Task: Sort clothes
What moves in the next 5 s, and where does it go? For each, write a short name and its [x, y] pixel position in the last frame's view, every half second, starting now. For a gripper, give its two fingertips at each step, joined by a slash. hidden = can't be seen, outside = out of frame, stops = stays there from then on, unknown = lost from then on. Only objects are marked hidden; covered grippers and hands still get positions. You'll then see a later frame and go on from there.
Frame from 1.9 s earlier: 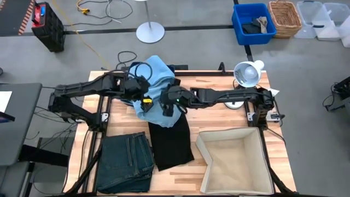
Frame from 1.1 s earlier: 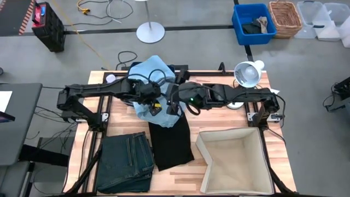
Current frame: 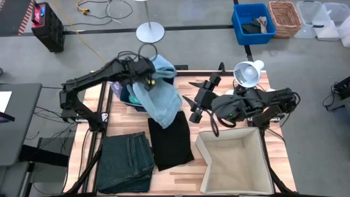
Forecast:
light blue jeans: [157, 91] [156, 92] [155, 95] [156, 95] [156, 95] [156, 96] [154, 95] [152, 95] [151, 95] [152, 95] [152, 92]
robot's left gripper: [144, 71]/[144, 71] [136, 65]/[137, 65] [141, 83]/[146, 90] [140, 73]/[146, 81] [151, 97]/[153, 104] [156, 101]/[157, 106] [151, 93]/[152, 94] [150, 87]/[150, 87] [146, 98]/[147, 99] [151, 87]/[156, 93] [141, 84]/[145, 91]

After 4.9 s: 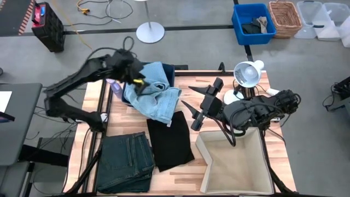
light blue jeans: [152, 92] [153, 92] [152, 91] [152, 89] [151, 86] [150, 84] [149, 85] stops
robot's left gripper: [146, 78]/[150, 85] [146, 103]/[147, 113] [153, 111]/[152, 120] [154, 106]/[153, 115] [153, 106]/[153, 106] [143, 84]/[144, 85] [144, 81]/[144, 82] [144, 82]/[146, 86] [139, 69]/[145, 76] [153, 88]/[156, 91] [149, 88]/[150, 89]
robot's right gripper: [181, 100]/[189, 86] [182, 91]/[190, 78] [183, 92]/[190, 78] [183, 94]/[190, 80] stops

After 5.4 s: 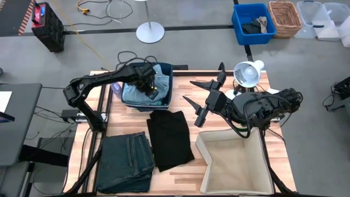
folded black garment: [170, 140] [170, 140] [170, 140] [170, 140] [170, 140] [170, 140] [172, 140] [175, 139] [177, 137] [179, 135] [188, 134]
robot's left gripper: [147, 92]/[150, 95] [149, 79]/[154, 83] [134, 80]/[138, 84] [143, 100]/[145, 104] [149, 123]/[151, 128] [162, 134]/[163, 139] [168, 137]/[170, 145] [168, 138]/[171, 144] [172, 141]/[172, 142] [163, 130]/[163, 131] [176, 130]/[176, 131]
robot's right gripper: [183, 96]/[190, 82] [183, 96]/[190, 82] [191, 97]/[198, 82] [198, 105]/[201, 90] [170, 118]/[171, 104] [177, 105]/[179, 92] [201, 104]/[199, 89] [231, 118]/[223, 100] [238, 119]/[230, 100] [230, 108]/[226, 90] [230, 100]/[228, 81]

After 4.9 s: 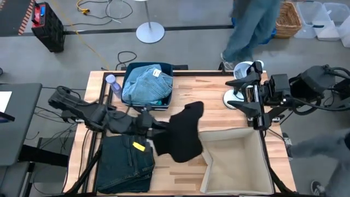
folded black garment: [180, 133] [216, 138] [236, 153] [222, 164] stops
robot's left gripper: [169, 128]/[169, 129] [204, 131]/[204, 132] [227, 148]/[227, 149] [225, 147]/[226, 156] [178, 138]/[180, 148] [143, 151]/[146, 160] [139, 155]/[143, 165] [144, 155]/[149, 163] [131, 174]/[135, 183] [129, 172]/[132, 182] [128, 169]/[130, 175]
robot's right gripper: [229, 102]/[226, 83] [235, 94]/[232, 75] [237, 92]/[234, 73] [237, 95]/[234, 76] [241, 106]/[237, 86] [222, 108]/[220, 89] [215, 110]/[213, 91] [229, 118]/[224, 100] [249, 119]/[242, 101] [244, 117]/[238, 99] [239, 106]/[235, 89]

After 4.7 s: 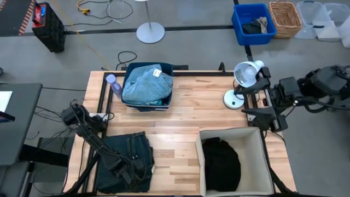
folded black garment: [221, 165] [221, 165] [221, 165] [221, 165] [221, 165] [221, 165] [221, 165] [221, 165] hidden [215, 159] hidden
folded dark blue jeans: [125, 163] [125, 163] [138, 156] [157, 140] [176, 125] [197, 118] [217, 127] [241, 125] [234, 157] [224, 161] [218, 156]
beige fabric bin: [234, 162] [234, 162] [234, 162] [234, 162] [234, 162] [234, 162] [234, 162] [234, 162] [234, 162] [230, 157] [227, 153]
robot's left gripper: [128, 171]/[131, 180] [130, 170]/[130, 171] [139, 164]/[139, 165] [147, 152]/[147, 153] [164, 121]/[164, 122] [176, 97]/[177, 99] [206, 104]/[207, 106] [225, 102]/[225, 103] [239, 149]/[238, 150] [227, 148]/[227, 149] [222, 132]/[225, 144]
robot's right gripper: [242, 112]/[237, 95] [236, 104]/[232, 87] [233, 97]/[231, 81] [232, 97]/[230, 82] [240, 101]/[237, 84] [261, 84]/[257, 66] [292, 56]/[285, 40] [301, 49]/[293, 34] [308, 45]/[299, 31] [284, 69]/[276, 56] [253, 103]/[248, 89]

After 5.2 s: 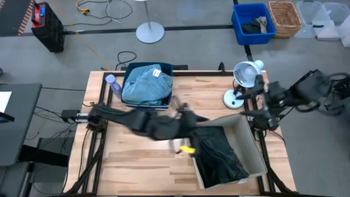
robot's left gripper: [211, 121]/[215, 134] [170, 119]/[170, 120] [146, 118]/[146, 118] [147, 113]/[147, 113] [148, 103]/[148, 103] [144, 103]/[144, 103] [140, 103]/[140, 103] [139, 108]/[139, 108] [137, 103]/[137, 103] stops
robot's right gripper: [240, 114]/[236, 100] [231, 117]/[230, 111] [232, 112]/[232, 111] [223, 116]/[223, 116] [214, 114]/[214, 114] [217, 112]/[217, 112] [219, 115]/[219, 115] [217, 113]/[217, 113] stops

